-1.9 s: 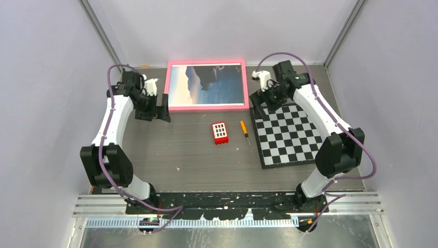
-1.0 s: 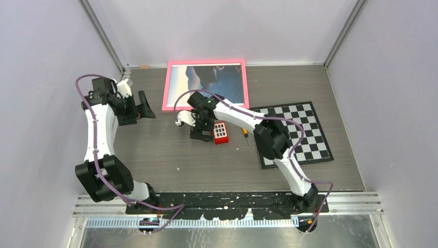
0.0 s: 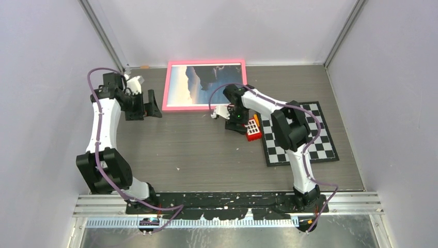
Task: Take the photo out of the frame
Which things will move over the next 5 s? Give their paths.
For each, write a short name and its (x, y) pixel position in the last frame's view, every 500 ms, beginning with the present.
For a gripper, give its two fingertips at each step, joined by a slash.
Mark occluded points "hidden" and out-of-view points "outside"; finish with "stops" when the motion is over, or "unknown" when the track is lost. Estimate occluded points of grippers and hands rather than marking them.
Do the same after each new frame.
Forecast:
pink picture frame: (207, 85) (207, 85) (207, 85) (207, 85) (207, 85) (205, 96) (202, 110) (201, 114) (201, 114) (201, 115) (201, 123)
red block with white grid: (253, 129) (266, 128) (273, 126) (278, 125) stops
orange-handled screwdriver: (259, 125) (272, 123) (279, 122) (285, 121) (285, 121) (285, 121) (285, 121) (285, 121) hidden hidden (285, 121)
black and white chessboard: (298, 133) (311, 132) (317, 132) (323, 132) stops
robot's left gripper: (144, 118)/(162, 115) (152, 113)/(169, 114) (173, 98)/(189, 103) (203, 88)/(219, 97) (211, 95)/(226, 104) (210, 111)/(222, 123) (196, 134)/(203, 148) (160, 126)/(176, 127) (157, 144)/(173, 137) (160, 145)/(174, 134) (161, 138)/(174, 126)
robot's right gripper: (244, 133)/(245, 121) (262, 131)/(265, 119) (268, 124)/(274, 112) (258, 105)/(271, 95) (262, 104)/(277, 98) (262, 103)/(276, 97) (260, 103)/(273, 98) (246, 95)/(259, 91) (231, 92)/(245, 88) (229, 98)/(242, 94) (235, 116)/(246, 114)

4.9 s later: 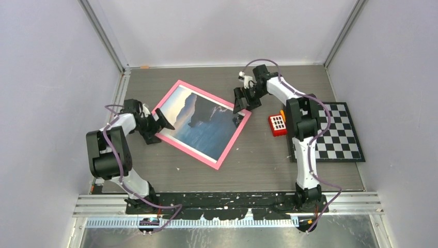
pink picture frame: (201, 123) (207, 124) (207, 123) (205, 123) (205, 123) (205, 123) (205, 123) (205, 122) (204, 119) (203, 115) (214, 106)
robot's left gripper: (162, 140)/(174, 128) (165, 124)/(178, 115) (174, 112)/(187, 107) (171, 110)/(185, 108) (199, 134)/(207, 151) (211, 150)/(212, 167) (213, 158)/(213, 161) (214, 152)/(214, 155) (215, 149)/(215, 152) (208, 124)/(216, 136) (185, 101)/(200, 108)
robot's right gripper: (234, 113)/(245, 111) (238, 136)/(250, 135) (233, 151)/(245, 149) (230, 152)/(242, 150) (232, 130)/(246, 131) (238, 122)/(252, 128) (239, 127)/(252, 134) (236, 128)/(248, 136) (229, 122)/(235, 132) (230, 117)/(232, 120) (237, 104)/(240, 106)

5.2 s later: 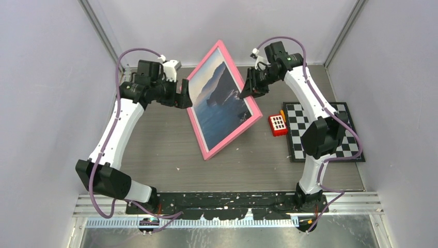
pink picture frame: (221, 101) (221, 97) (218, 96) (210, 99) (204, 108) (204, 119) (206, 130) stops
robot's left gripper: (176, 100)/(192, 104) (168, 91)/(187, 88) (177, 80)/(193, 69) (182, 90)/(194, 77) (180, 96)/(182, 92) (171, 114)/(174, 111) (172, 124)/(174, 121) (172, 124)/(175, 122) (169, 125)/(174, 121) (170, 123)/(178, 118) (162, 116)/(176, 111)
robot's right gripper: (242, 97)/(245, 98) (237, 92)/(242, 91) (226, 97)/(230, 93) (216, 107)/(219, 102) (206, 120)/(212, 109) (205, 123)/(217, 106) (233, 110)/(245, 108) (237, 128)/(250, 128) (234, 135)/(247, 134) (230, 143)/(242, 143) (237, 133)/(250, 131)

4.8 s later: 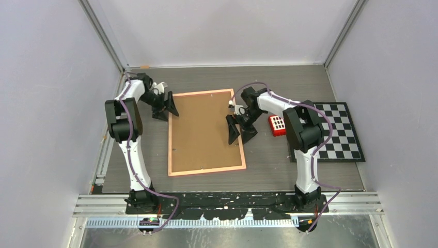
red block with white grid: (278, 125) (278, 125) (278, 125) (278, 125) (278, 125) (278, 125) (278, 125) (278, 125) (277, 125) (273, 130) (274, 134)
orange-handled screwdriver: hidden (285, 121) (285, 121) (285, 121) (285, 121) (285, 121) (285, 121) (285, 121) (284, 121) (279, 126) (277, 124)
robot's left gripper: (169, 120)/(179, 115) (150, 93)/(167, 92) (150, 99)/(167, 97) stops
robot's right gripper: (230, 143)/(242, 142) (265, 103)/(279, 100) (272, 104)/(278, 102) (275, 106)/(281, 104) (278, 111)/(285, 109) (278, 114)/(285, 112) (273, 113)/(280, 110) (274, 113)/(282, 109) (276, 115)/(283, 112) (267, 121)/(275, 120) (273, 128)/(281, 125)

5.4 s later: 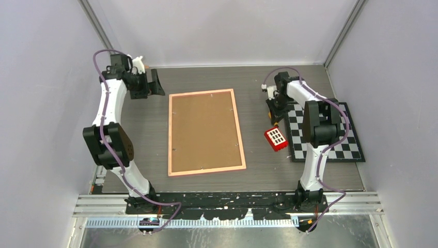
orange-handled screwdriver: (275, 123) (248, 99) (218, 110) (210, 115) (203, 113) (199, 111) (199, 111) (201, 109) (203, 112) (205, 114) (205, 118)
robot's left gripper: (147, 96)/(164, 93) (151, 76)/(166, 76) (191, 106)/(200, 100) (200, 110)/(202, 108) (196, 107)/(197, 106) (190, 104)/(190, 104) (190, 104)/(190, 103) (192, 102)/(192, 101) (197, 107)/(198, 106) (203, 114)/(204, 113) (202, 115)/(203, 115)
robot's right gripper: (274, 123)/(275, 122) (251, 93)/(253, 93) (210, 109)/(211, 108) (204, 115)/(205, 113) (202, 120)/(208, 109) (213, 113)/(221, 104) (211, 119)/(216, 113) (212, 117)/(212, 117) (214, 120)/(214, 119) (216, 123)/(216, 123) (225, 115)/(231, 113)

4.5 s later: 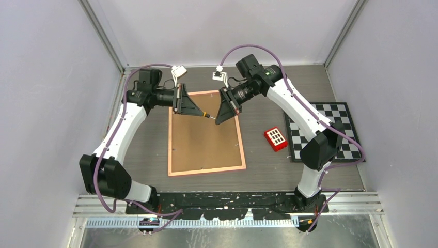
orange-handled screwdriver: (205, 114) (205, 118) (189, 127) (174, 136) (169, 139) stops
robot's left gripper: (203, 114)/(204, 114) (202, 115)/(203, 115) (185, 128)/(186, 129) (170, 144)/(171, 145) (169, 143)/(171, 145) (170, 144)/(171, 146) (170, 142)/(171, 144) (170, 140)/(172, 142) (172, 138)/(174, 140) (168, 140)/(171, 140) (167, 140)/(170, 140)
robot's right gripper: (216, 123)/(216, 123) (226, 115)/(232, 113) (239, 120)/(250, 119) (235, 129)/(248, 126) (236, 129)/(248, 127) (237, 129)/(247, 127) stops

